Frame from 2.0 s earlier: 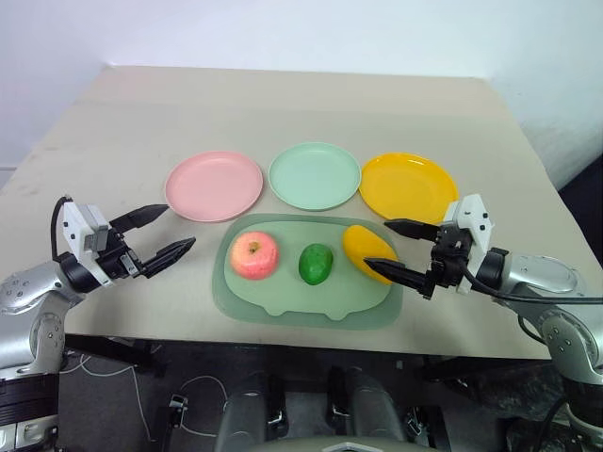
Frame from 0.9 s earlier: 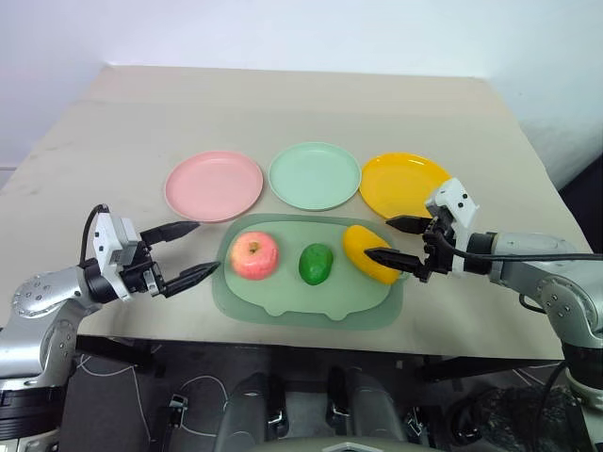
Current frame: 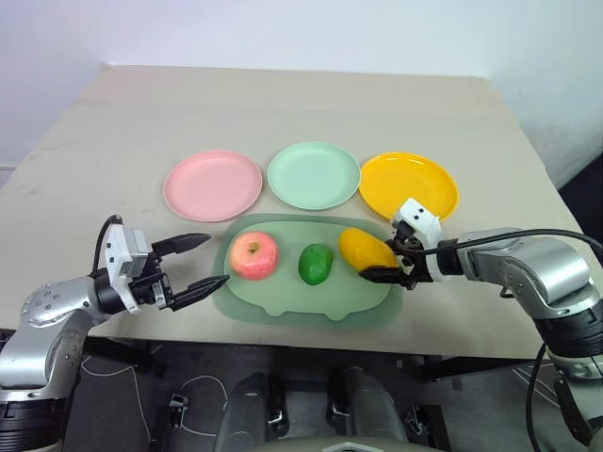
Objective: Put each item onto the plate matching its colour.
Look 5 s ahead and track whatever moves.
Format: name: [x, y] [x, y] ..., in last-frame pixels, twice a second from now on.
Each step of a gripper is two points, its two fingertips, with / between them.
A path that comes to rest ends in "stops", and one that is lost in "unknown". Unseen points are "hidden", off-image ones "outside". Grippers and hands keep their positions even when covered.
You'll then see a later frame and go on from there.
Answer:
yellow mango: [368, 252] [392, 189] [398, 187] [404, 184] [409, 184] [408, 184] [408, 184] [408, 184] [408, 184] hidden [400, 184]
green lime: [316, 264] [314, 264] [312, 263] [311, 263] [314, 263] [312, 263] [309, 262] [313, 257] [317, 222] [313, 172] [299, 187]
left gripper: [212, 236]/[231, 276] [209, 233]/[229, 272] [205, 234]/[226, 273] [201, 235]/[223, 274] [204, 221]/[225, 263] [212, 230]/[232, 271] [209, 232]/[228, 272] [210, 235]/[228, 276] [209, 232]/[228, 272] [212, 222]/[235, 263] [214, 221]/[236, 262]
right gripper: [377, 245]/[358, 273] [398, 190]/[379, 213] [415, 179]/[390, 199] [432, 168]/[402, 185] [351, 220]/[328, 239] [330, 240]/[307, 252] [315, 254]/[291, 272] [316, 245]/[294, 263] [320, 211]/[302, 230] [314, 164]/[297, 177] [321, 149]/[295, 168]

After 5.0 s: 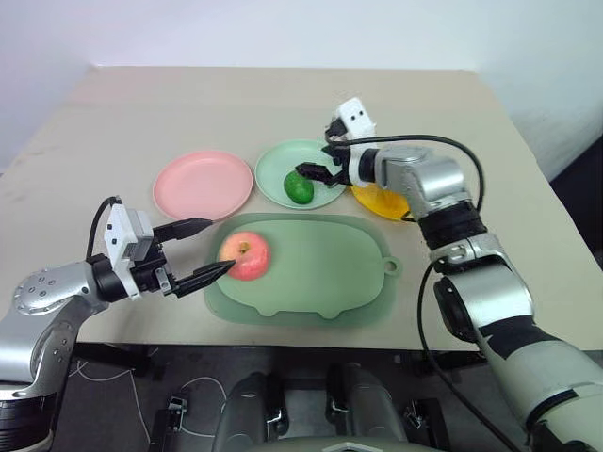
red apple: [244, 256] [244, 256] [246, 255] [253, 250] [264, 254] [272, 258] [252, 270] [241, 276] [228, 286] [220, 282] [212, 244]
left gripper: [214, 221]/[236, 262] [209, 221]/[233, 260] [210, 222]/[232, 259] [230, 234]/[246, 269] [252, 231]/[265, 269] [269, 231]/[282, 270] [270, 237]/[281, 275] [261, 244]/[270, 282] [247, 254]/[254, 295] [236, 252]/[243, 288] [219, 215]/[236, 242]
right gripper: [321, 149]/[295, 168] [335, 179]/[315, 211] [339, 201]/[318, 232] [350, 201]/[326, 233] [355, 201]/[331, 232] [360, 202]/[334, 232] [364, 198]/[339, 229] [367, 200]/[342, 230] [369, 201]/[343, 230] [365, 200]/[341, 231] [355, 202]/[332, 235]

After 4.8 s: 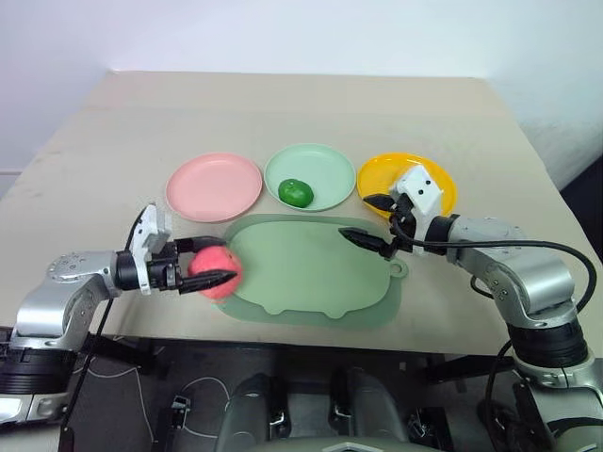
red apple: [215, 272] [208, 203] [212, 181] [213, 183] [207, 181] [201, 178] [195, 176] [192, 175] [190, 169] [183, 168] [183, 169]
left gripper: [227, 242]/[238, 273] [208, 175]/[232, 195] [205, 156]/[235, 169] [206, 161]/[237, 173] [201, 160]/[233, 173] [195, 157]/[228, 172] [190, 155]/[223, 171] [183, 153]/[220, 165] [177, 146]/[215, 154] [172, 146]/[209, 156] [172, 147]/[209, 157]
right gripper: [362, 199]/[338, 230] [345, 207]/[323, 243] [337, 211]/[316, 248] [338, 212]/[317, 249] [338, 213]/[318, 250] [337, 214]/[316, 252] [336, 215]/[315, 254] [334, 219]/[316, 259] stops

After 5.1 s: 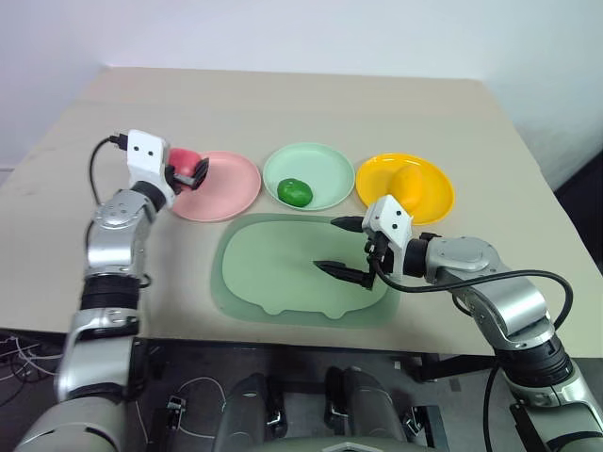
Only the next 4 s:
red apple: [183, 169] [195, 172] [203, 182] [212, 188] [216, 186] [207, 179] [204, 175] [201, 172] [198, 169]
left gripper: [172, 148]/[209, 157] [182, 148]/[220, 159] [194, 156]/[230, 174] [206, 160]/[240, 186] [205, 158]/[245, 188] [199, 143]/[240, 178] [183, 162]/[222, 191] [167, 181]/[204, 204] [155, 197]/[189, 215]
right gripper: [330, 221]/[313, 262] [330, 221]/[312, 263] [291, 187]/[258, 211] [248, 159]/[207, 171] [195, 166]/[196, 191] [203, 151]/[193, 169] [254, 175]/[241, 200] [305, 199]/[289, 231] [346, 215]/[327, 252]

